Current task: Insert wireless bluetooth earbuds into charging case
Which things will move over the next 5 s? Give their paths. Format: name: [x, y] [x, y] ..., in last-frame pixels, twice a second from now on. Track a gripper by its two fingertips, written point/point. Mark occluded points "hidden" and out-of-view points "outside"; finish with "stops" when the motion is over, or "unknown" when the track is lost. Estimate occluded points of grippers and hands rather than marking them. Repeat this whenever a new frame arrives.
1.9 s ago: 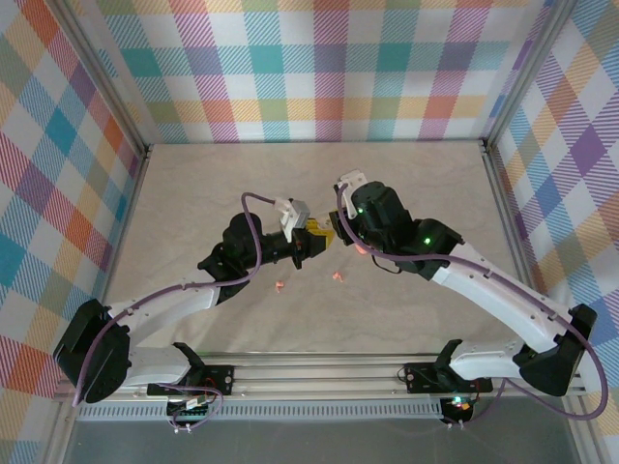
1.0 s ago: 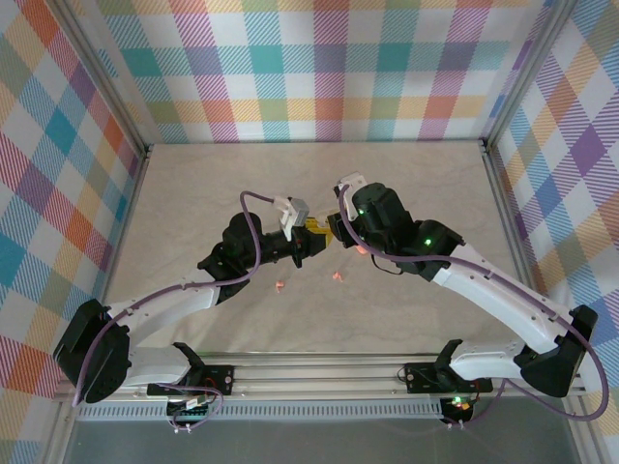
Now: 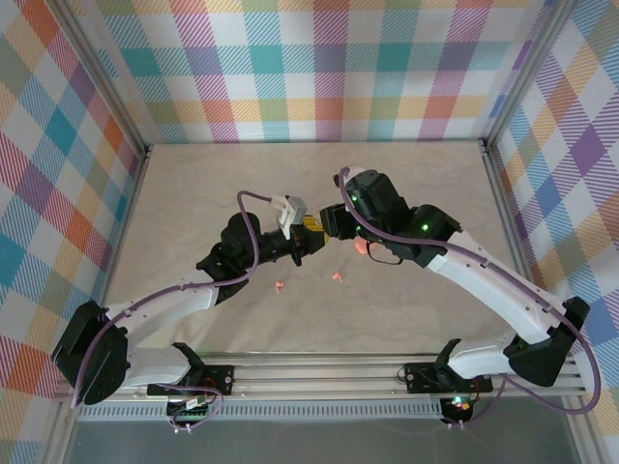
white charging case: hidden [325, 223] [325, 223] [324, 224] [323, 226] [323, 229] [326, 233] [328, 236] [332, 237] [334, 238] [328, 231]
robot's left gripper: [329, 224]/[331, 228] [327, 223]/[330, 226] [327, 224]/[330, 228] [326, 226]/[329, 230] [327, 231]/[329, 235] [327, 233]/[329, 238] [325, 235]/[328, 240] [329, 242]/[330, 247] [333, 242]/[334, 248] [334, 241]/[335, 247] [327, 231]/[329, 235]
robot's right gripper: [329, 209]/[346, 204] [326, 209]/[344, 205] [328, 207]/[346, 202] [328, 205]/[341, 202] [326, 214]/[329, 213] [322, 220]/[324, 219] [340, 210]/[343, 209] [340, 204]/[356, 205] [323, 216]/[335, 217] [323, 217]/[333, 218] [344, 214]/[353, 212]

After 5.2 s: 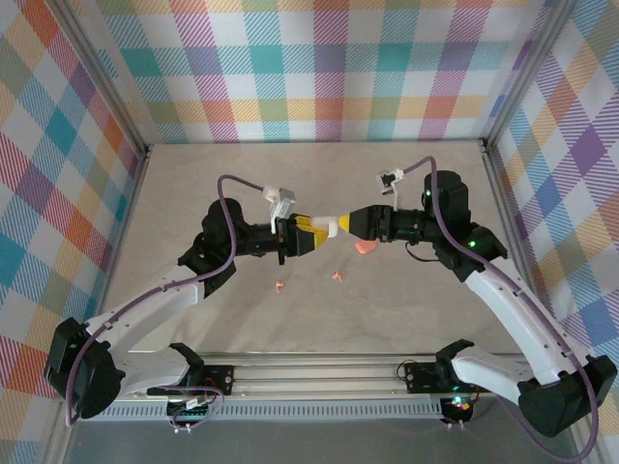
white charging case: [324, 226] [324, 217] [319, 214] [315, 212] [306, 211] [278, 215] [269, 226] stops
robot's left gripper: [325, 228]/[326, 232] [325, 219]/[325, 223] [325, 218]/[326, 221] [321, 210]/[327, 220] [250, 222]/[281, 225] [230, 236]/[259, 231] [232, 240]/[260, 236] [235, 240]/[262, 236] [253, 238]/[273, 235] [283, 244]/[304, 242] [283, 242]/[304, 241]
robot's right gripper: [342, 216]/[352, 215] [334, 213]/[338, 211] [329, 216]/[331, 214] [327, 211]/[329, 210] [315, 212]/[318, 213] [285, 211]/[288, 213] [266, 225]/[273, 228] [273, 218]/[287, 221] [325, 222]/[345, 220] [353, 246]/[376, 238] [357, 246]/[382, 238]

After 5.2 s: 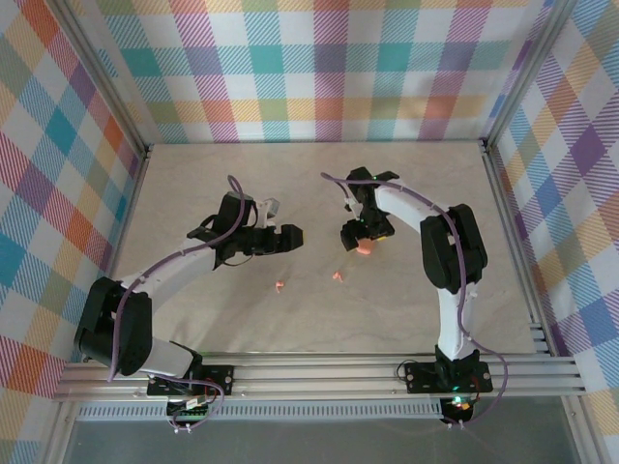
pink charging case: [365, 245] [365, 244] hidden [366, 245] [364, 244] [362, 242] [360, 242] [354, 243] [344, 232] [335, 212] [331, 205]
robot's left gripper: [283, 242]/[304, 241] [283, 243]/[305, 241] [284, 243]/[305, 241] [284, 244]/[305, 243] [284, 246]/[305, 244] [284, 245]/[306, 243] [284, 245]/[306, 243] [282, 241]/[303, 240] [285, 231]/[305, 237] [310, 215]/[329, 230] [318, 205]/[334, 215]
robot's right gripper: [357, 245]/[381, 236] [353, 228]/[379, 226] [362, 247]/[378, 227] [363, 242]/[373, 218] [362, 247]/[372, 224] [358, 246]/[371, 229] [358, 245]/[371, 236] [353, 250]/[365, 247] [340, 231]/[351, 233] [331, 205]/[340, 211] [330, 195]/[338, 203]

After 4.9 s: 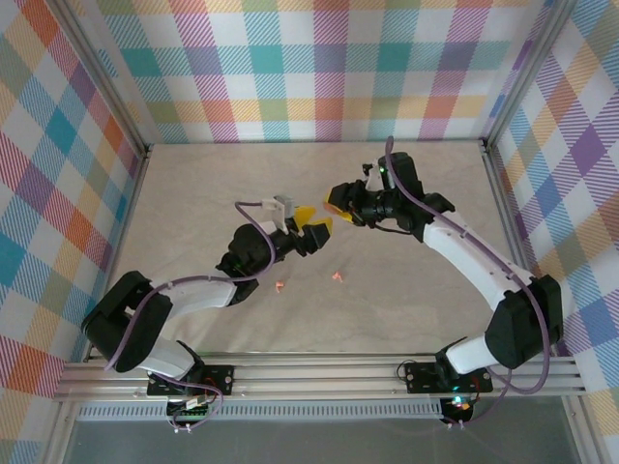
pink charging case: [333, 205] [328, 205] [326, 200] [322, 199] [313, 217] [310, 227] [309, 228] [309, 226] [309, 211] stops
robot's left gripper: [315, 209]/[332, 220] [327, 198]/[340, 206] [336, 200]/[341, 203] [318, 200]/[322, 203] [308, 218]/[310, 223] [308, 234]/[308, 239] [309, 234]/[308, 239] [289, 209]/[295, 226] [299, 209]/[302, 222] [304, 212]/[306, 220] [303, 214]/[305, 223]
robot's right gripper: [329, 197]/[338, 205] [329, 196]/[337, 204] [330, 193]/[338, 203] [336, 187]/[354, 193] [331, 208]/[340, 197] [323, 225]/[328, 212] [313, 230]/[315, 225] [315, 225]/[316, 221] [313, 210]/[314, 207] stops

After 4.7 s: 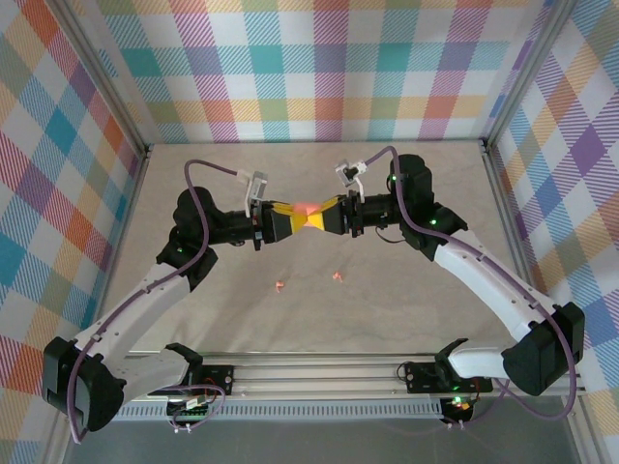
pink charging case: [307, 214] [306, 214] [301, 216] [295, 232] [295, 236] [294, 236] [292, 235] [287, 234] [283, 233] [279, 234] [278, 236]
robot's left gripper: [305, 215]/[305, 218] [303, 216]/[305, 223] [297, 219]/[299, 223] [291, 234]/[293, 239] [292, 238]/[293, 243] [291, 236]/[292, 241] [289, 242]/[290, 247] [284, 237]/[286, 241] [278, 237]/[281, 241] [276, 242]/[279, 246] [274, 243]/[277, 247]
robot's right gripper: [310, 214]/[311, 211] [310, 213]/[311, 210] [310, 210]/[315, 203] [307, 228]/[311, 213] [301, 235]/[308, 218] [302, 230]/[310, 215] [303, 217]/[314, 205] [309, 217]/[321, 207] [330, 228]/[345, 224] [333, 265]/[346, 260] [333, 274]/[344, 266]

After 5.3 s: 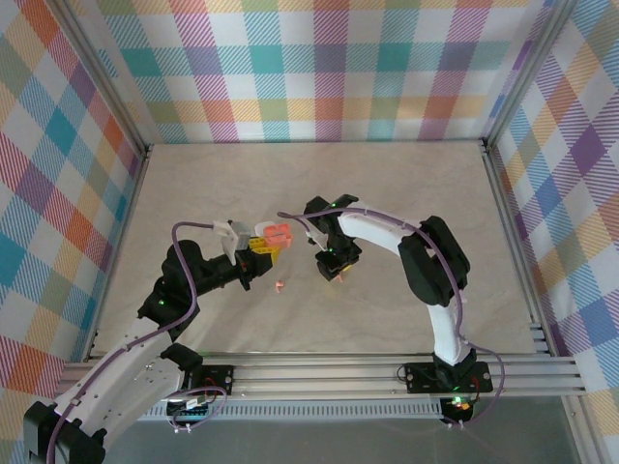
robot's right gripper: [334, 274]/[345, 266] [334, 275]/[344, 267] [335, 278]/[343, 271] [335, 276]/[342, 270] [335, 256]/[345, 250] [334, 267]/[345, 262] [332, 274]/[344, 268] [334, 275]/[344, 270] [337, 274]/[343, 271] [338, 272]/[343, 270] [338, 262]/[343, 260]

